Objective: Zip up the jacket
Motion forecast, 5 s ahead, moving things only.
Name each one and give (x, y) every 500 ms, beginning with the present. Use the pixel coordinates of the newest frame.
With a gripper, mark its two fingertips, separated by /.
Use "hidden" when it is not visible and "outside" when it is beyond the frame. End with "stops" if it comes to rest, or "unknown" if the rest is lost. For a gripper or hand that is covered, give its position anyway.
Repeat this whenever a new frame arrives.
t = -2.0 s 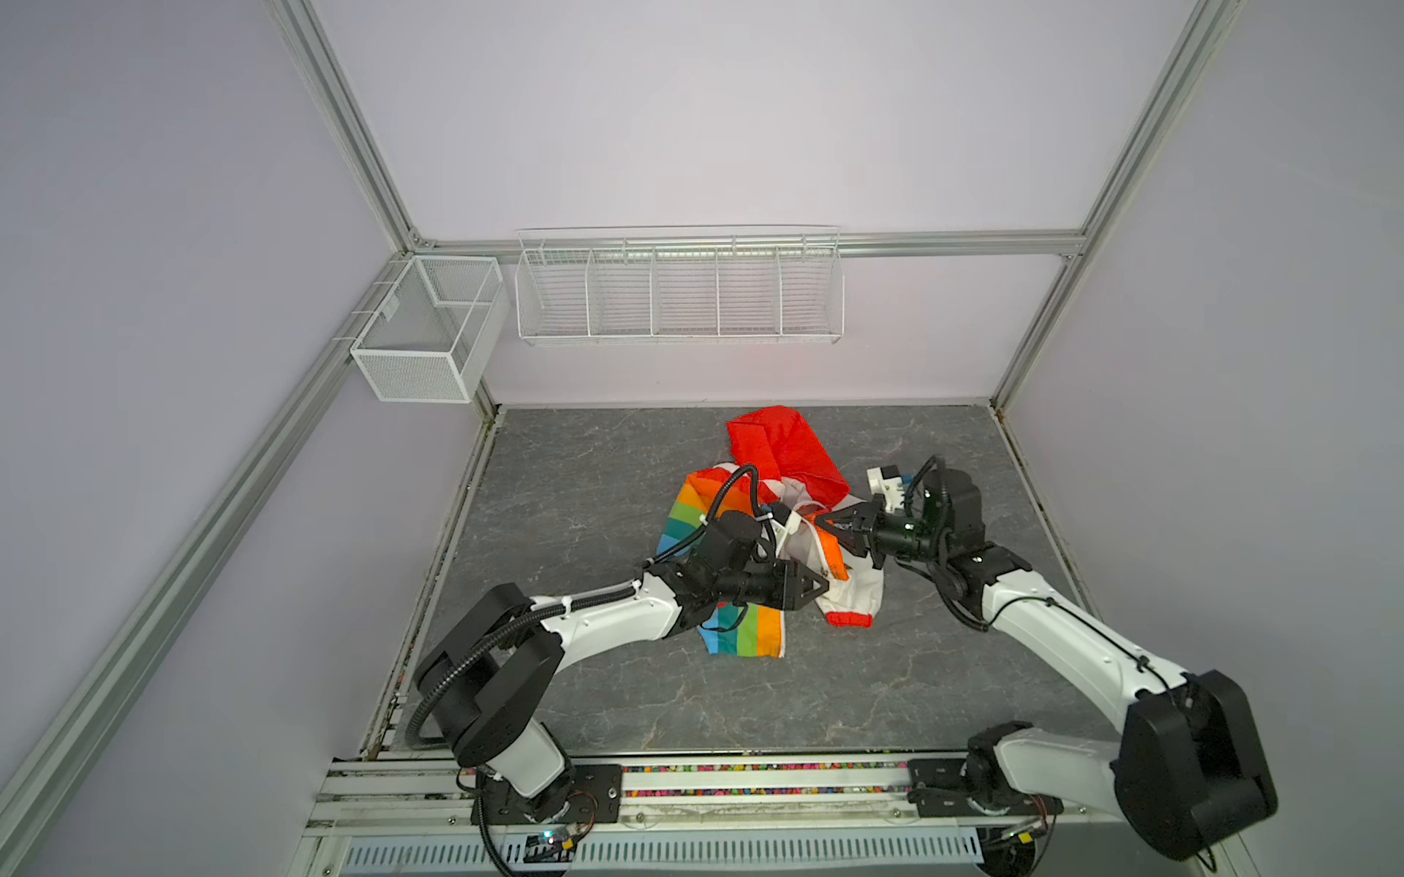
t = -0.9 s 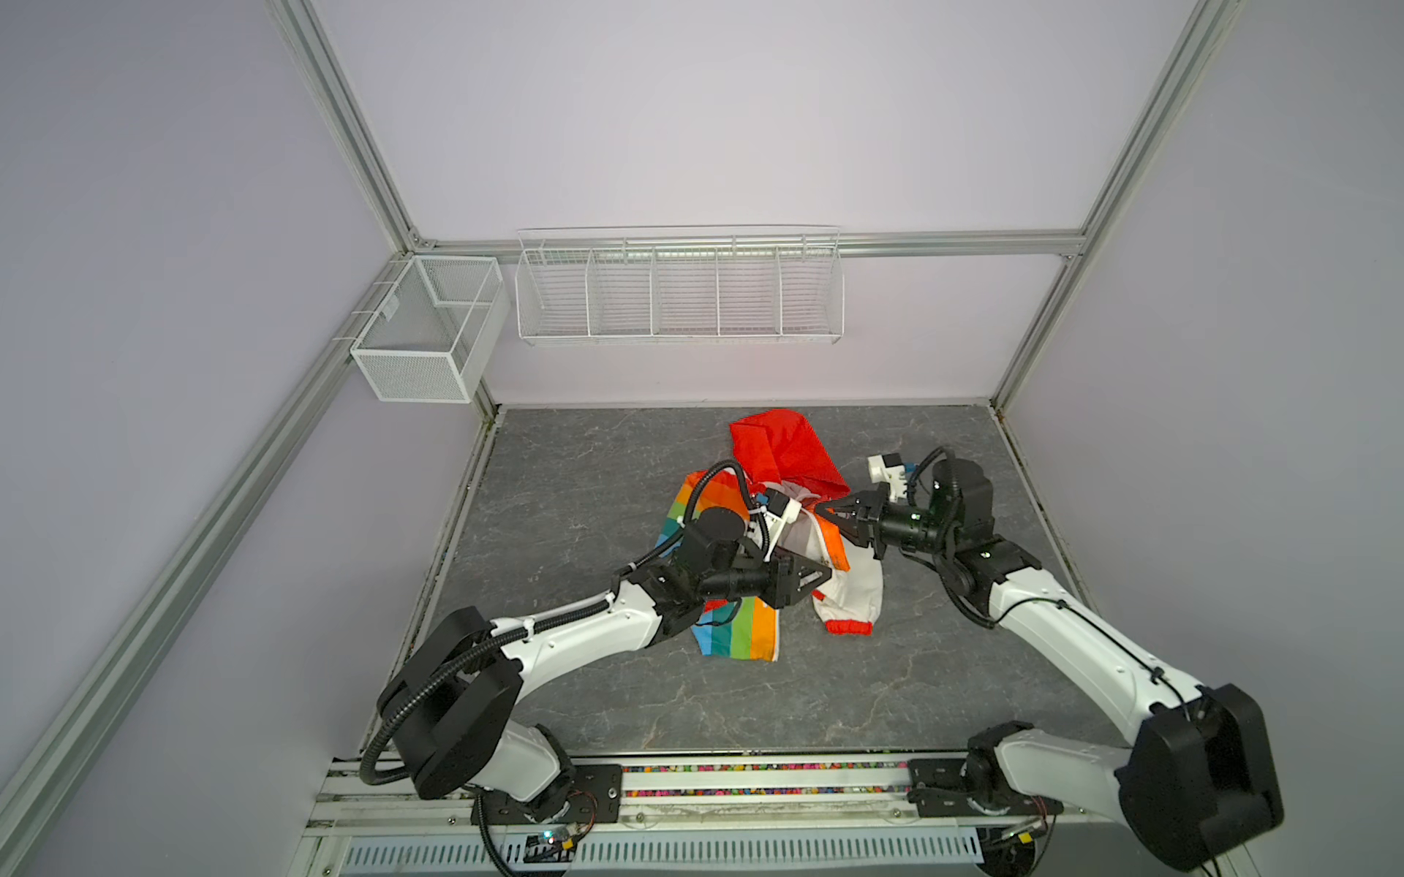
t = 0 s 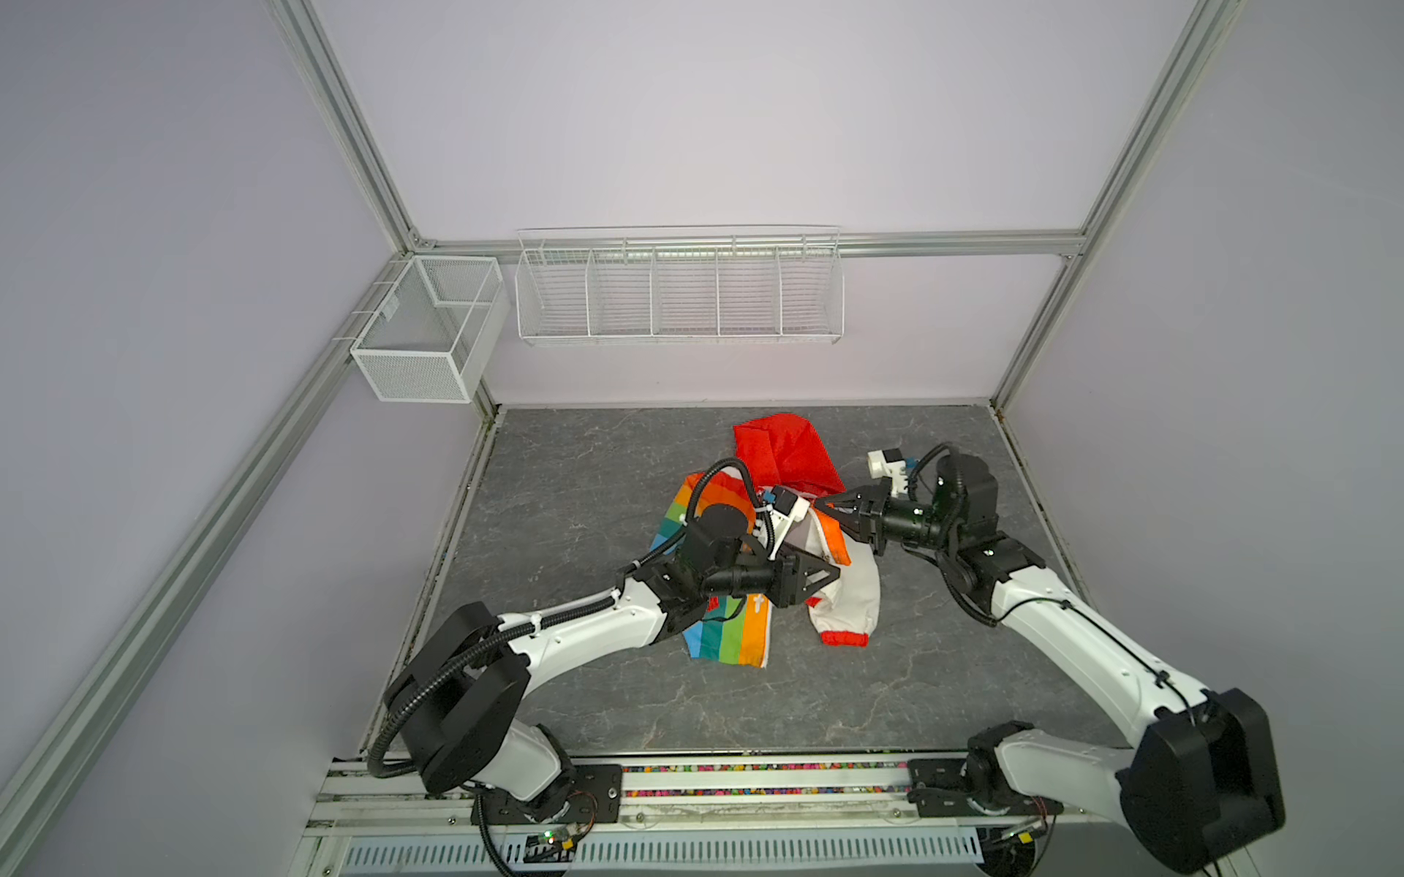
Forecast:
robot's left gripper: (826, 565)/(838, 575) (831, 570)/(836, 574) (834, 577)/(835, 578) (835, 585)/(836, 585) (831, 595)/(832, 595) (838, 606)/(839, 606) (855, 620)/(856, 620) (904, 586)/(905, 587) (891, 600)/(892, 600) (853, 625)/(854, 625) (836, 622)/(851, 622)
robot's right gripper: (814, 503)/(814, 504) (814, 503)/(814, 504) (815, 501)/(815, 503) (817, 498)/(818, 500) (819, 515)/(819, 516) (837, 526)/(837, 527) (861, 546)/(862, 547) (910, 505)/(911, 506) (876, 528)/(878, 528) (842, 555)/(844, 556) (833, 557)/(846, 563)

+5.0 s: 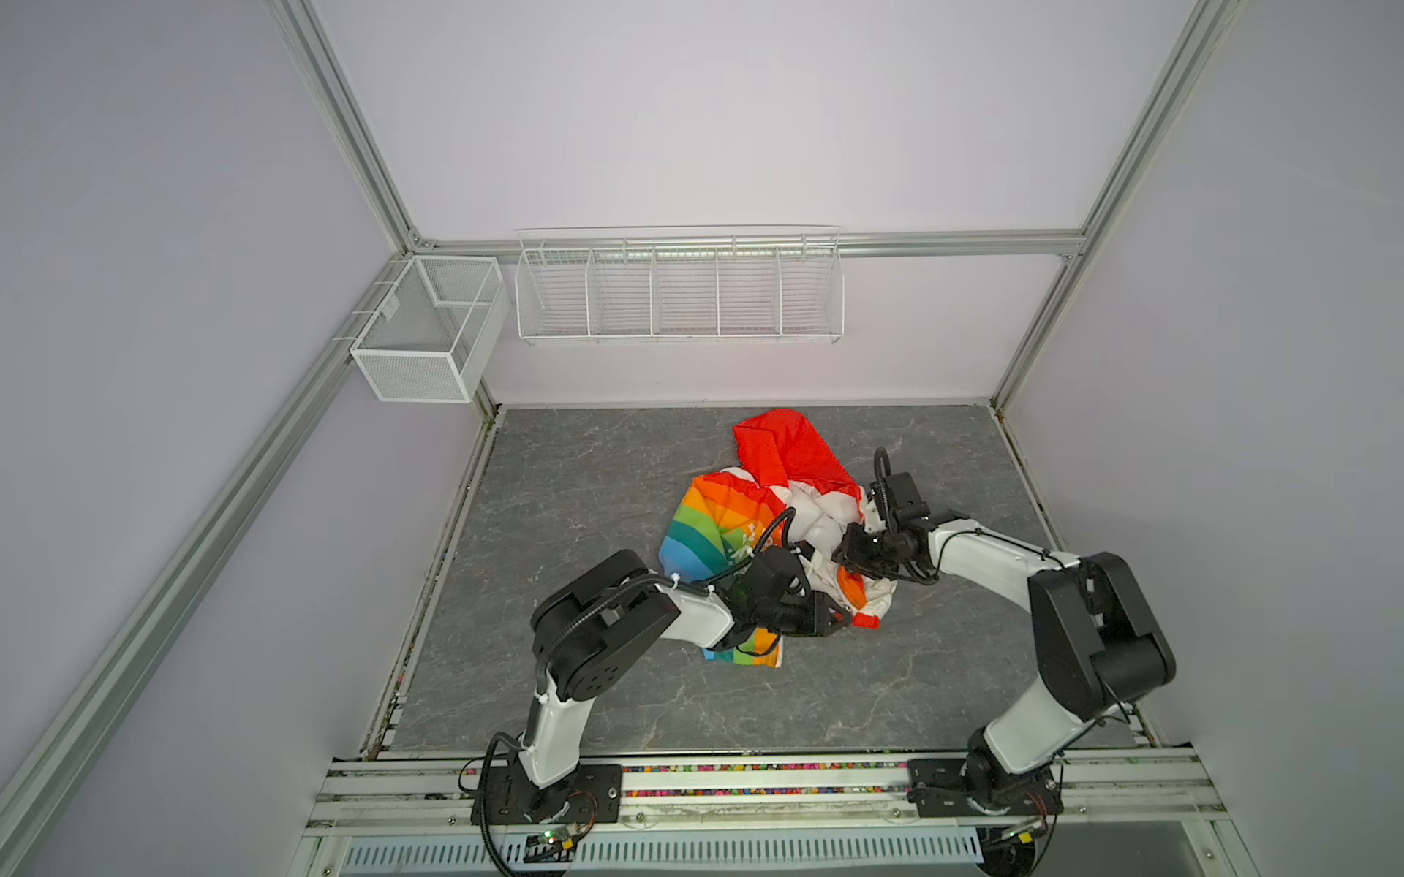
robot's left gripper: (836, 622)/(851, 622) (801, 618)/(820, 619) (747, 644)/(753, 642) (754, 636)/(755, 636) (754, 636)/(756, 635) (755, 636)/(757, 636) (755, 636)/(757, 636) (755, 636)/(756, 635) (755, 636)/(756, 636) (755, 636)/(757, 635) (743, 634)/(762, 626)
robot's right gripper: (833, 557)/(846, 563) (843, 533)/(877, 546) (794, 618)/(824, 622) (777, 623)/(799, 629) (761, 616)/(780, 624) (761, 627)/(779, 634) (760, 625)/(778, 632) (762, 629)/(779, 635) (771, 647)/(782, 650) stops

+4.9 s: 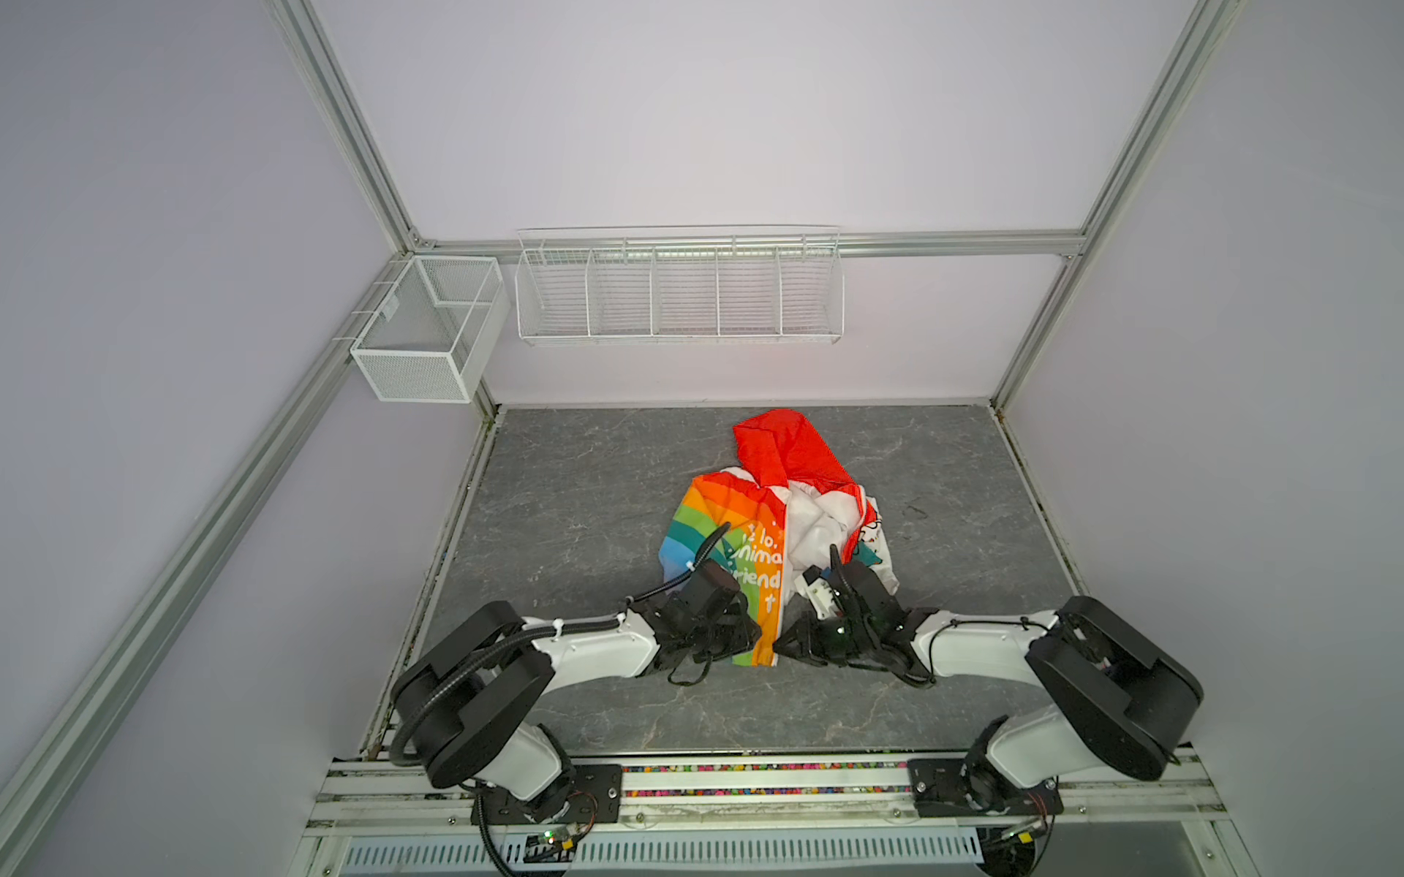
robot's left gripper: (746, 638)/(759, 633) (750, 653)/(767, 637) (771, 630)/(782, 613) (765, 625)/(779, 610) (766, 622)/(777, 612) (773, 618)/(783, 613) (782, 619)/(783, 618) stops
robot's right gripper: (773, 648)/(774, 649) (765, 624)/(766, 625) (767, 609)/(768, 610) (778, 609)/(779, 609) (785, 611)/(786, 611) (787, 610)/(788, 610) (787, 610)/(788, 610) (779, 604)/(790, 611) (773, 602)/(774, 603) stops

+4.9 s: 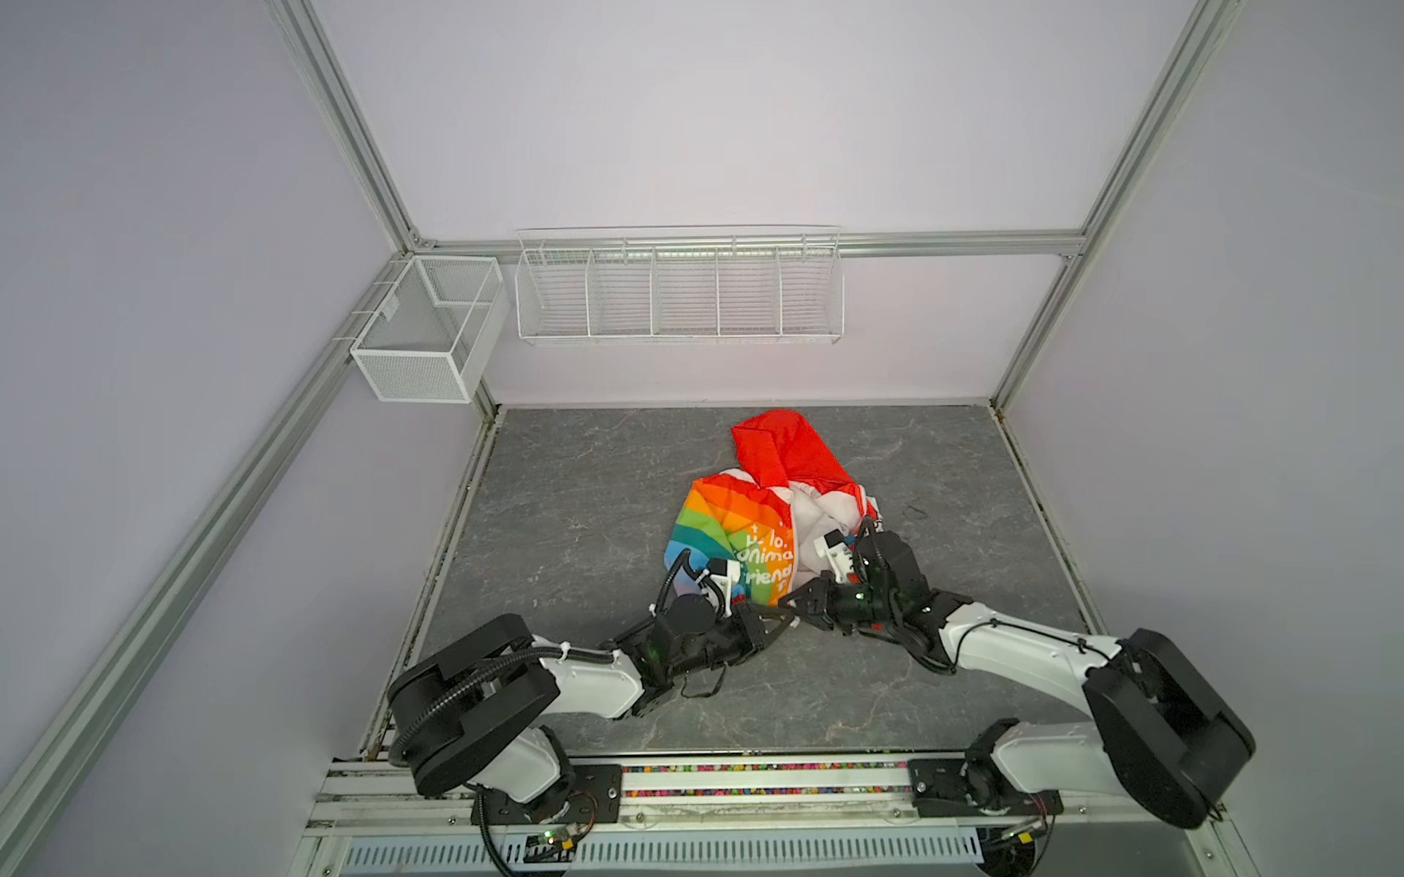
robot's right gripper: (778, 604)/(779, 604) (778, 602)/(781, 605) (775, 601)/(776, 602) (774, 599)/(775, 600) (776, 602)/(777, 602) (776, 602)/(777, 603) (776, 602)/(777, 603) (776, 602)/(777, 603) (776, 601)/(777, 602) (800, 591)/(815, 601) (859, 600)/(879, 612)

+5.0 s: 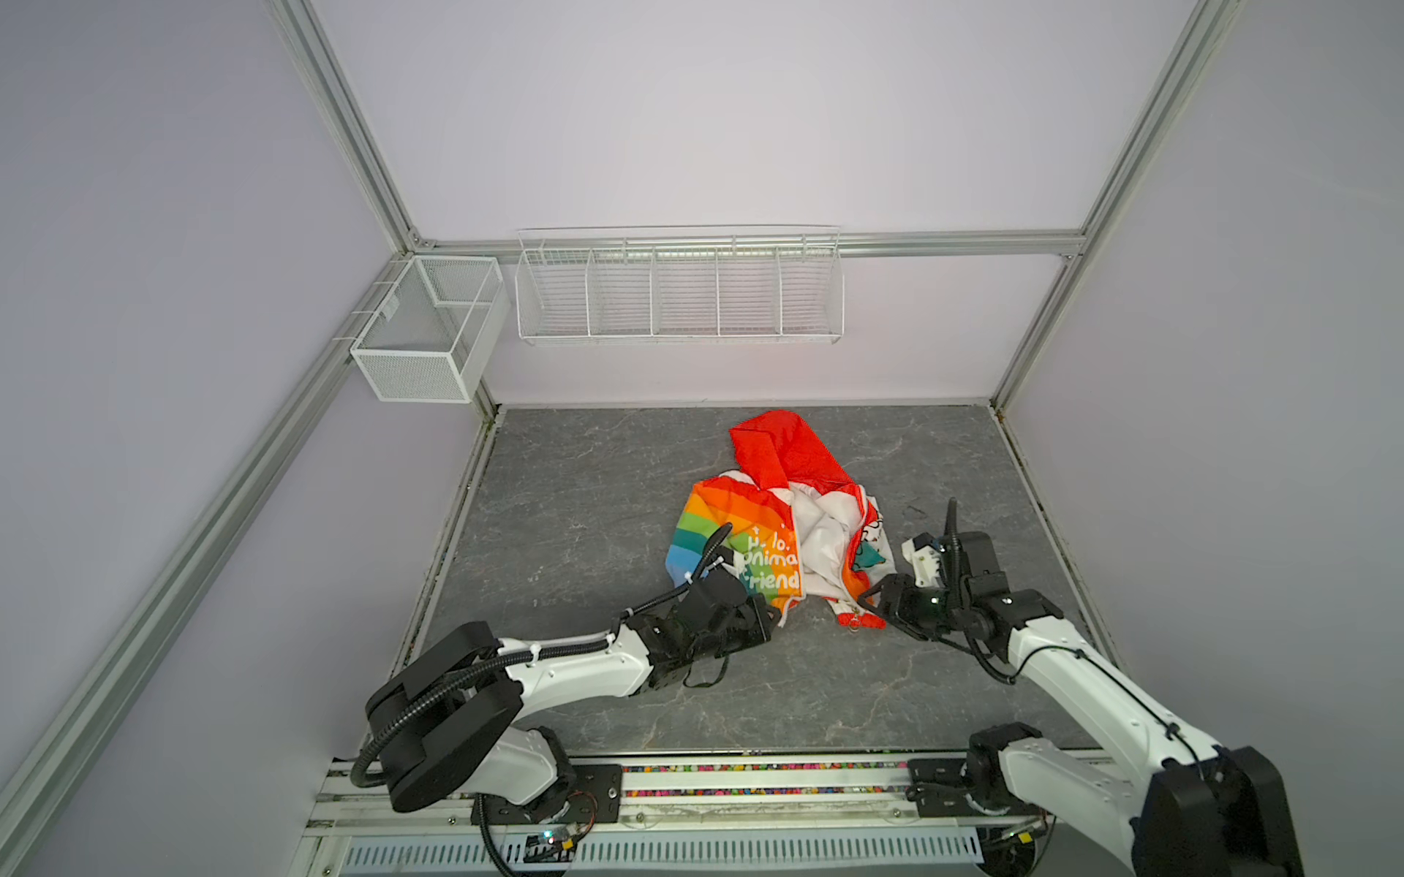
rainbow and white jacket with red hood: (781, 524) (781, 524) (781, 524) (781, 524) (781, 522) (788, 520) (785, 527) (766, 546) (755, 539) stops
robot's left gripper: (777, 615)/(778, 615) (777, 616)/(778, 616) (780, 617)/(781, 616) (781, 616)/(782, 616) (774, 608)/(775, 608) (767, 543)/(768, 543) (745, 497)/(747, 497) (739, 486)/(740, 487) (657, 508)/(659, 508) (630, 514)/(632, 513) (629, 512)/(630, 511)
robot's right gripper: (859, 600)/(879, 612) (852, 608)/(870, 618) (848, 603)/(866, 612) (851, 604)/(861, 608) (852, 601)/(853, 602) (841, 538)/(842, 539) (822, 490)/(823, 489) (799, 460)/(800, 460) (830, 467)/(831, 467) (835, 471)/(835, 471) (841, 483)/(841, 484)

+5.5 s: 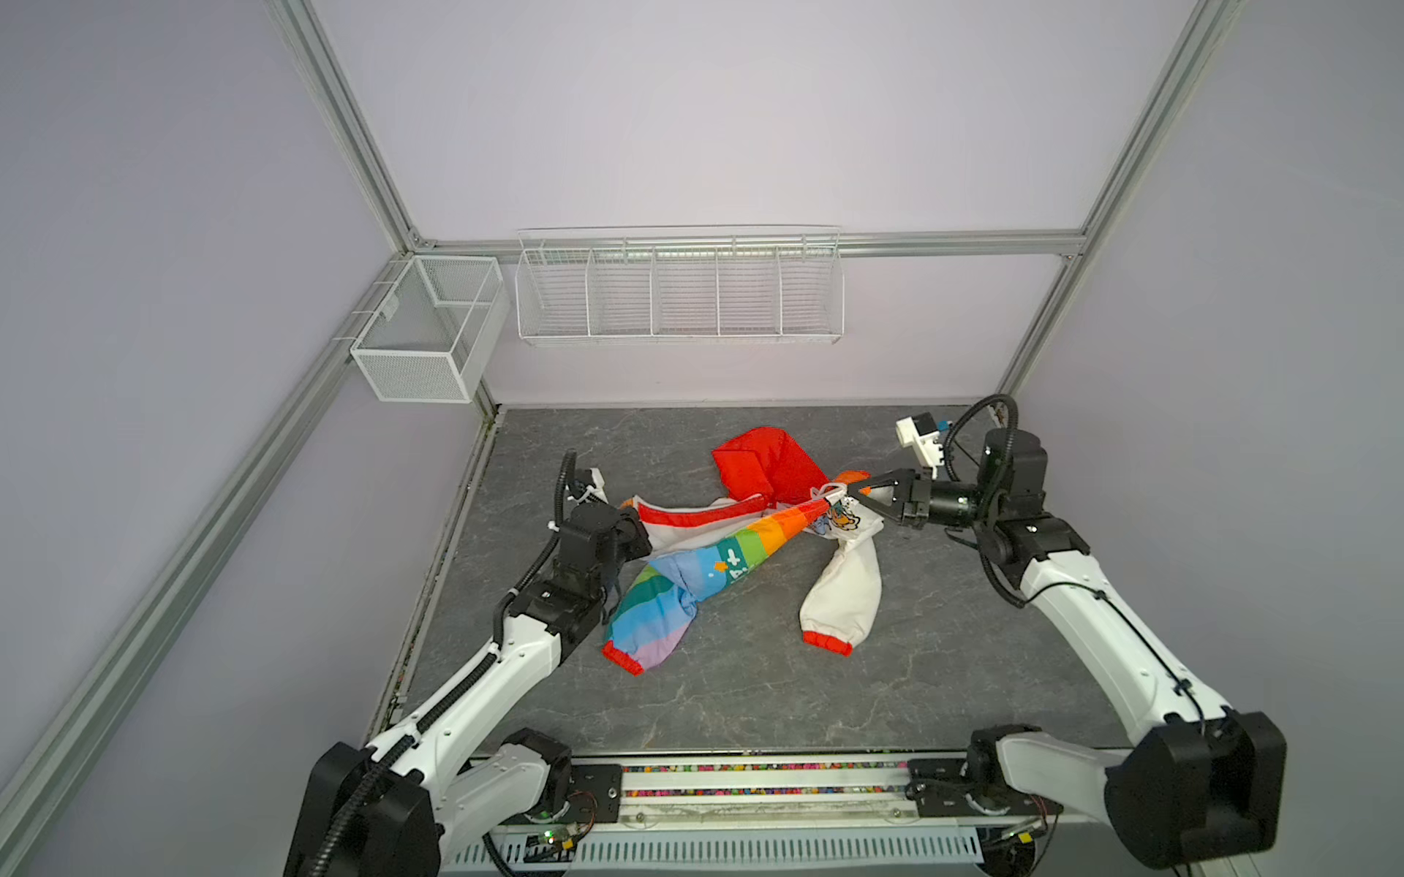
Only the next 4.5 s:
rainbow and white jacket with red hood: (748, 544) (746, 546) (747, 547) (748, 549) (750, 528) (756, 495) (761, 513) stops
robot's left gripper: (628, 511)/(630, 510) (630, 510)/(631, 510) (631, 510)/(633, 510) (635, 514)/(637, 514) (657, 446)/(659, 445) (668, 462)/(669, 462) (693, 571)/(695, 571) stops
robot's right gripper: (847, 489)/(848, 491) (852, 507)/(853, 509) (856, 515)/(857, 517) (859, 527)/(859, 528) (855, 457)/(855, 458) (827, 496)/(828, 496) (831, 616)/(836, 618) (833, 614)/(839, 616) (820, 629)/(828, 632) (812, 633)/(820, 636)

